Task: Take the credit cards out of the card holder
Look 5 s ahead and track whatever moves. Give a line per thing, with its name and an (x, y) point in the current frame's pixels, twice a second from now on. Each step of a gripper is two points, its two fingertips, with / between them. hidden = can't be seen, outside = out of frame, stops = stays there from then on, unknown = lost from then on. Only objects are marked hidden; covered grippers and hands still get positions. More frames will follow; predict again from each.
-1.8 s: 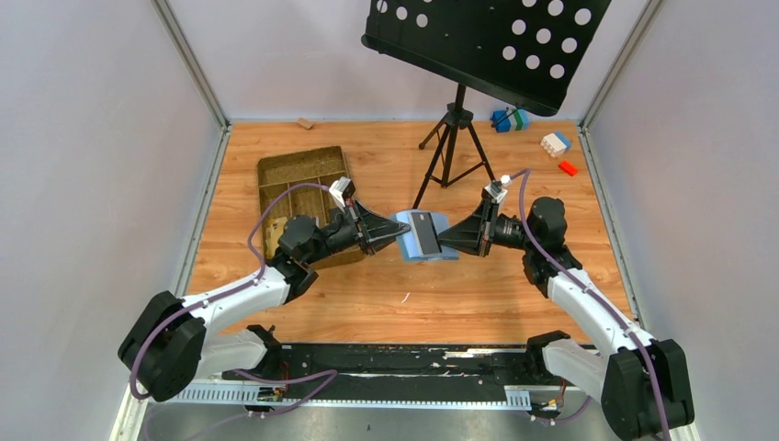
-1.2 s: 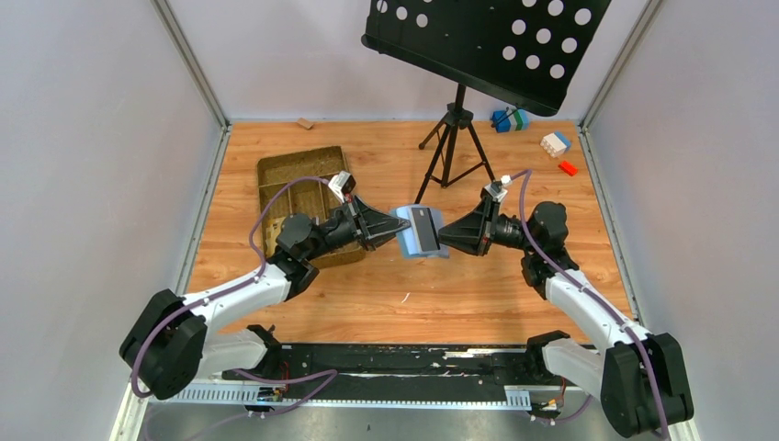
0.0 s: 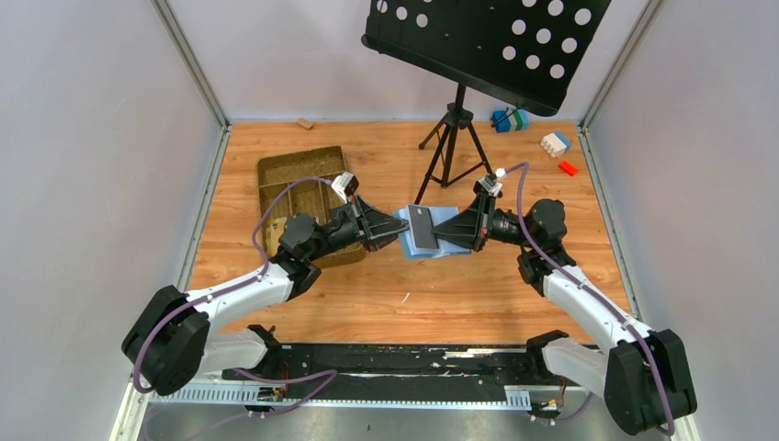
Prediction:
blue card holder: (433, 231) (428, 233) (427, 232) (427, 233) (426, 233) (425, 232) (428, 230) (420, 232) (405, 247) (396, 271) (378, 295)
black credit card: (422, 228) (418, 229) (417, 229) (418, 229) (420, 229) (422, 227) (425, 225) (429, 225) (435, 225) (435, 231) (395, 224)
gold credit card with black stripe: hidden hidden hidden hidden (414, 231) (414, 231) (416, 228) (409, 229) (400, 245) (391, 269) (370, 293)
robot's left gripper: (412, 225)/(411, 223) (412, 231)/(407, 220) (409, 231)/(409, 231) (409, 231)/(409, 231) (407, 230)/(407, 230) (407, 229)/(407, 229) (411, 226)/(411, 226) (404, 226)/(404, 226) (392, 242)/(392, 242) (390, 263)/(390, 263) (369, 291)/(369, 291)
robot's right gripper: (432, 230)/(432, 230) (430, 229)/(430, 229) (430, 229)/(430, 229) (431, 229)/(431, 229) (432, 228)/(432, 228) (435, 224)/(434, 228) (431, 224)/(431, 227) (434, 224)/(434, 224) (439, 228)/(439, 228) (444, 231)/(444, 231) (406, 227)/(406, 227)

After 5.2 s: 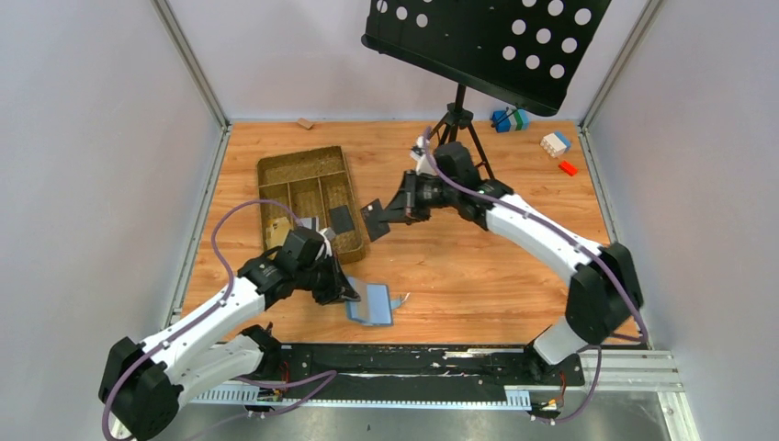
blue card holder: (370, 303) (357, 314) (351, 319) (348, 322) (351, 318) (362, 310) (373, 304) (380, 298) (386, 290) (388, 284) (394, 273)
black credit card: (375, 219) (349, 216) (343, 220) (344, 227) stops
gold credit card with black stripe: (360, 301) (348, 310) (343, 315) (340, 318) (343, 316) (353, 308) (364, 302) (371, 297) (380, 287) (383, 283) (388, 270)
robot's left gripper: (359, 298)/(359, 298) (345, 310)/(345, 310) (339, 316)/(339, 316) (337, 318)/(337, 318) (341, 316)/(341, 316) (351, 305)/(351, 305) (361, 301)/(361, 301) (368, 295)/(368, 295) (377, 285)/(377, 285) (380, 280)/(380, 280) (383, 266)/(383, 266)
robot's right gripper: (380, 219)/(380, 219) (347, 213)/(347, 213) (341, 222)/(341, 222) (334, 213)/(342, 214) (369, 207)/(377, 213) (392, 199)/(394, 206) (408, 199)/(403, 206) (415, 185)/(408, 194) (434, 161)/(422, 176) (451, 155)/(437, 172) (444, 159)/(435, 170)

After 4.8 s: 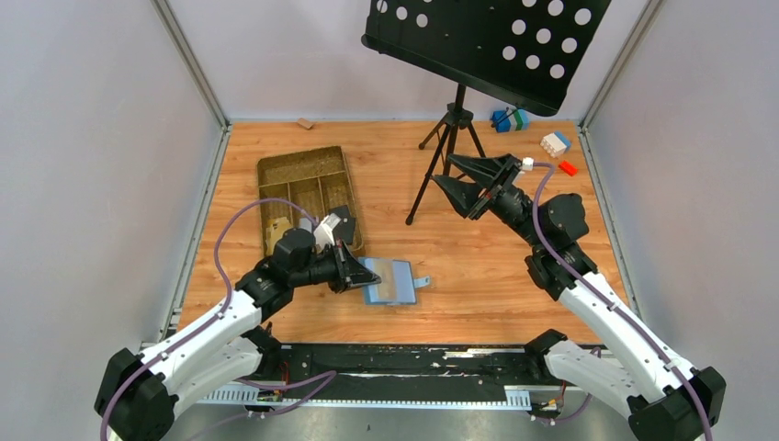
blue card holder: (389, 281) (399, 263) (407, 250) (405, 250) (396, 269) (391, 286) (392, 291) (395, 295) stops
gold credit card with black stripe: (385, 279) (391, 260) (398, 247) (397, 248) (388, 267) (383, 283) (385, 289) (391, 293) stops
robot's left gripper: (379, 278)/(379, 278) (386, 256)/(386, 256) (389, 247)/(389, 247) (391, 245)/(391, 245) (386, 269)/(386, 269) (381, 281)/(381, 281) (381, 288)/(382, 288) (387, 292)/(390, 291) stops
robot's right gripper: (448, 157)/(437, 172) (440, 166)/(437, 170) (428, 193)/(427, 196) (425, 226)/(429, 231) (431, 291)/(438, 292) (410, 302)/(410, 302) (397, 305)/(397, 305) (394, 306)/(394, 306) stops

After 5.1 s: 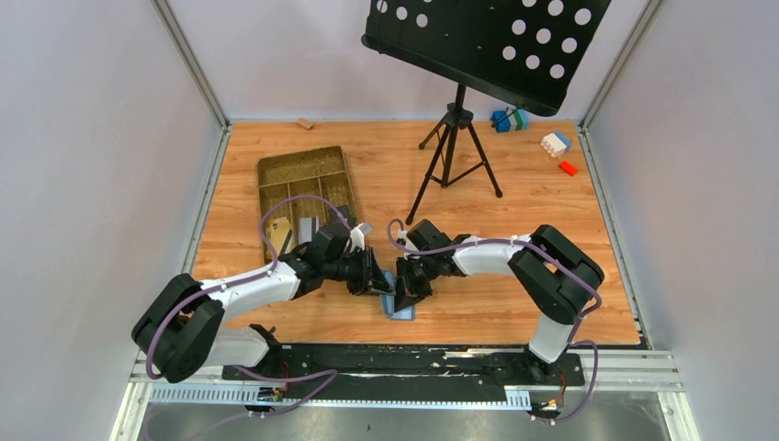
blue card holder: (398, 296) (398, 297) (399, 298) (397, 301) (394, 301) (393, 303) (391, 303) (391, 303) (395, 291) (401, 269) (405, 260)
gold credit card with black stripe: (397, 294) (398, 294) (400, 296) (403, 300) (403, 300) (402, 301) (401, 301) (400, 302) (404, 288) (412, 264) (417, 254)
robot's left gripper: (393, 293)/(395, 292) (394, 293)/(398, 291) (391, 297)/(391, 297) (384, 299)/(384, 299) (378, 302)/(378, 302) (376, 304)/(376, 304) (374, 306)/(381, 303) (377, 309)/(385, 305) (383, 299)/(384, 299) (393, 270)/(394, 269) (399, 259)/(399, 259)
robot's right gripper: (392, 310)/(392, 310) (390, 310)/(390, 310) (396, 308)/(396, 308) (410, 290)/(413, 290) (411, 293)/(424, 296) (408, 298)/(426, 296) (415, 295)/(421, 294) (416, 295)/(416, 294) (412, 276)/(431, 275) (421, 256)/(437, 261) (425, 256)/(436, 262)

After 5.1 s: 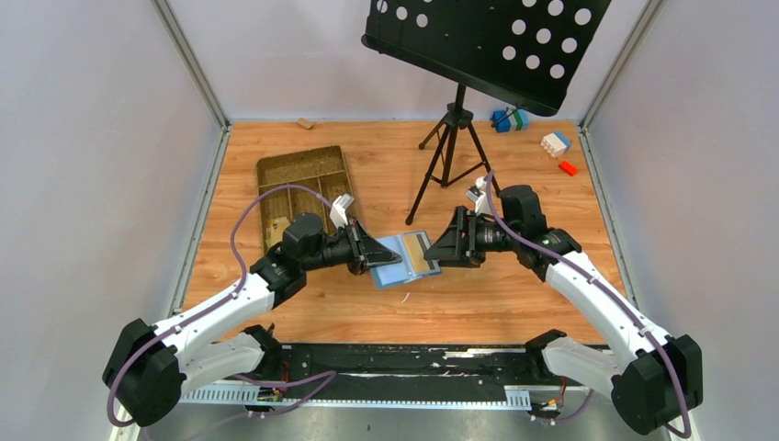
blue card holder: (405, 259) (409, 253) (413, 252) (416, 256) (419, 251) (410, 246) stops
gold credit card with black stripe: (417, 253) (422, 247) (426, 245) (430, 250) (432, 245) (424, 240) (423, 238) (421, 236) (418, 236) (415, 235) (413, 234)
robot's left gripper: (400, 258)/(400, 258) (402, 254)/(402, 254) (403, 255)/(404, 253) (355, 281)/(366, 273) (399, 257)/(406, 251) (413, 244)/(416, 240) (410, 252)/(414, 246) (417, 248)/(417, 247) (412, 248)/(412, 248) stops
robot's right gripper: (426, 256)/(437, 261) (429, 250)/(439, 258) (429, 246)/(429, 246) (437, 249)/(437, 249) (435, 244)/(436, 245) (428, 239)/(428, 240) (426, 236)/(427, 237) stops

